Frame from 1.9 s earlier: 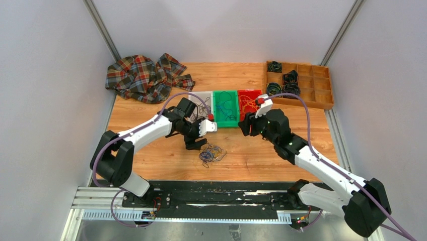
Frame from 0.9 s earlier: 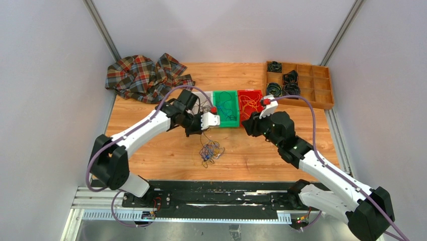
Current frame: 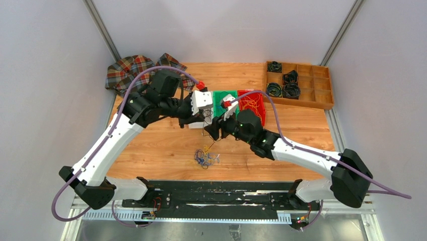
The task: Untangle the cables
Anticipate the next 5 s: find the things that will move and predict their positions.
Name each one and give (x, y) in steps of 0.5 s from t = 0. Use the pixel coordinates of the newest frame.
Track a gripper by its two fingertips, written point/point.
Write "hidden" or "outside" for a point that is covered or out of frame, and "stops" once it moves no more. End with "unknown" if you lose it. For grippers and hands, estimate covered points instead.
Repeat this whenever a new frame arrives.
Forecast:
brown cable: (204, 138) (206, 132) (208, 119) (208, 114) (207, 108) (204, 94) (198, 68) (198, 65) (200, 65) (197, 60) (191, 54)
yellow cable: (206, 154) (206, 152) (207, 143) (209, 141) (212, 141) (213, 140) (213, 139) (211, 138) (212, 139) (216, 143) (222, 150)
blue cable: (204, 158) (206, 157) (210, 145) (211, 143) (213, 143) (214, 142) (214, 140) (211, 140) (213, 142) (216, 146) (223, 150)
brown cable: (203, 158) (205, 157) (210, 145) (210, 143) (212, 142) (213, 140) (213, 139) (209, 138) (212, 140) (216, 145) (223, 150)
robot's left gripper: (205, 120)/(205, 120) (204, 110)/(204, 110) (200, 93)/(200, 93) (204, 95)/(204, 95) (199, 85)/(199, 85) (192, 61)/(192, 61) (180, 27)/(180, 27) (183, 32)/(183, 32) (185, 32)/(185, 32) (177, 25)/(177, 25) (166, 4)/(166, 4)
robot's right gripper: (205, 127)/(214, 120) (209, 126)/(217, 121) (217, 132)/(228, 125) (203, 130)/(212, 122) (210, 135)/(214, 133) (218, 143)/(222, 141) (219, 146)/(225, 143) (213, 136)/(225, 129) (204, 127)/(216, 118) (209, 132)/(213, 129) (219, 148)/(226, 143)

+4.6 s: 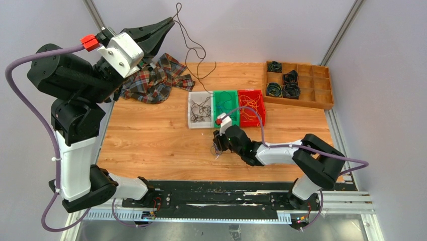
brown cable: (196, 59) (189, 52) (208, 68) (215, 77) (214, 81) (210, 74) (207, 82) (206, 91) (202, 102) (201, 108) (201, 111)
yellow cable: (218, 144) (224, 151) stops
blue cable: (217, 146) (224, 151) stops
brown cable: (218, 146) (224, 151) stops
robot's left gripper: (174, 19)/(174, 19) (174, 12)/(174, 12) (200, 40)/(200, 40) (205, 45)/(205, 45) (198, 44)/(198, 44) (196, 35)/(196, 35) (195, 43)/(195, 43) (196, 57)/(196, 57) (191, 79)/(191, 79) (195, 87)/(195, 87) (196, 95)/(196, 95)
robot's right gripper: (213, 139)/(217, 137) (218, 146)/(227, 140) (223, 135)/(234, 130) (230, 133)/(241, 129) (237, 134)/(249, 130) (238, 134)/(249, 130) (238, 134)/(250, 131) (241, 134)/(252, 131) (241, 134)/(253, 131) stops

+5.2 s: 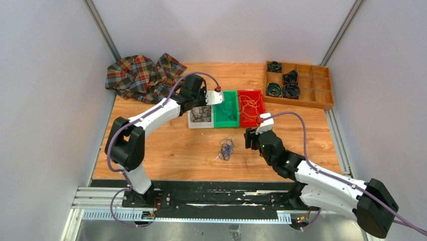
yellow cable: (224, 151) (224, 151) (224, 151) (224, 151) (224, 151) (223, 150) (220, 147) (218, 143) (213, 142) (210, 134) (211, 127)
blue cable: (226, 149) (226, 149) (226, 149) (226, 149) (226, 149) (225, 149) (222, 147) (219, 146) (214, 154) (211, 140) (213, 140)
brown cable: (226, 150) (226, 150) (226, 150) (226, 150) (226, 150) (225, 149) (222, 147) (218, 146) (214, 155) (210, 140) (212, 141)
robot's left gripper: (198, 97)/(198, 97) (201, 107)/(201, 107) (196, 96)/(200, 108) (196, 92)/(203, 110) (204, 133)/(204, 151) (212, 148)/(207, 163) (208, 160)/(207, 161) (211, 140)/(211, 141) (209, 129)/(209, 129) (207, 125)/(207, 125) (208, 117)/(208, 117)
robot's right gripper: (245, 133)/(257, 130) (248, 131)/(260, 129) (248, 131)/(260, 128) (240, 134)/(252, 130) (235, 144)/(246, 140) (242, 148)/(254, 144) (246, 144)/(256, 142) (233, 138)/(245, 132) (215, 142)/(224, 130) (205, 127)/(210, 121) (210, 131)/(214, 127)

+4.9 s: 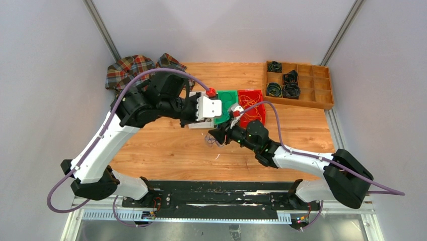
yellow cable: (211, 128) (212, 118) (200, 90) (201, 91) (206, 97) (205, 87) (194, 63) (197, 84) (206, 112) (215, 111) (247, 109)
blue cable: (212, 140) (219, 146) (204, 139) (205, 135) (214, 143) (211, 145) (219, 151) stops
brown cable: (211, 140) (219, 147) (204, 142) (205, 137) (214, 145) (209, 147) (214, 154) stops
robot's left gripper: (208, 118)/(208, 118) (206, 103)/(206, 103) (199, 83)/(199, 83) (200, 89)/(200, 89) (200, 90)/(200, 90) (195, 79)/(195, 79) (191, 65)/(191, 65) (197, 92)/(197, 92) (205, 110)/(205, 110) (209, 106)/(209, 126) (202, 95)/(207, 122)
robot's right gripper: (209, 131)/(213, 126) (217, 141)/(221, 138) (225, 145)/(225, 145) (213, 129)/(223, 120) (212, 125)/(213, 124) (221, 133)/(222, 132) (227, 142)/(231, 139) (218, 127)/(230, 115) (208, 117)/(217, 101) (213, 106)/(213, 106) (244, 96)/(244, 96)

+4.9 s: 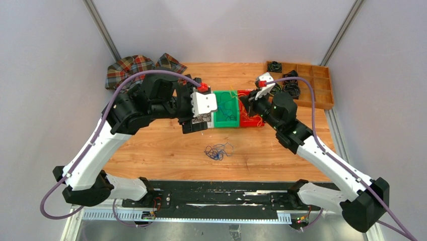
blue cable: (219, 151) (219, 151) (219, 151) (219, 151) (219, 151) (219, 151) (219, 151) (217, 148) (214, 140) (216, 132) (226, 111)
brown cable: (215, 152) (215, 152) (215, 152) (215, 152) (215, 152) (215, 152) (215, 152) (213, 152) (208, 143) stops
robot's left gripper: (204, 96)/(208, 123) (192, 90)/(200, 115) (187, 91)/(196, 115) (191, 103)/(197, 126) (195, 115)/(200, 135) (202, 125)/(205, 142) (201, 120)/(205, 139) (198, 117)/(202, 136) (205, 113)/(208, 132) (203, 116)/(205, 137) (178, 95)/(190, 114)
robot's right gripper: (240, 97)/(240, 97) (249, 102)/(250, 102) (250, 103)/(252, 103) (251, 98)/(259, 98) (248, 108)/(252, 108) (239, 111)/(253, 108) (228, 149)/(238, 144) (226, 140)/(226, 140) (221, 131)/(221, 131) (219, 120)/(219, 119) (230, 97)/(230, 97)

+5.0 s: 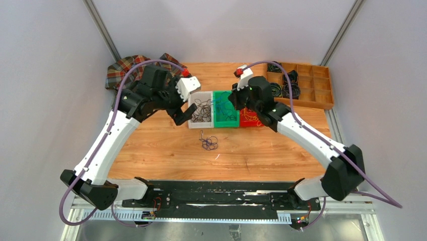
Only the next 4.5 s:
brown cable: (209, 142) (209, 142) (209, 142) (209, 142) (209, 142) (205, 132) (198, 140) (199, 142) (203, 136) (208, 127)
robot's left gripper: (182, 98)/(192, 117) (165, 92)/(179, 108) (161, 91)/(176, 107) (163, 98)/(177, 114) (162, 97)/(176, 114) (175, 111)/(184, 130) (190, 124)/(191, 145) (191, 135)/(191, 139) (186, 130)/(186, 130) (175, 116)/(175, 116)
robot's right gripper: (229, 97)/(229, 97) (230, 97)/(231, 96) (227, 101)/(235, 96) (209, 134)/(216, 127) (213, 145)/(213, 145) (210, 135)/(210, 134) (205, 143)/(205, 143) (203, 145)/(203, 144) (212, 139)/(213, 139) (228, 138)/(228, 137)

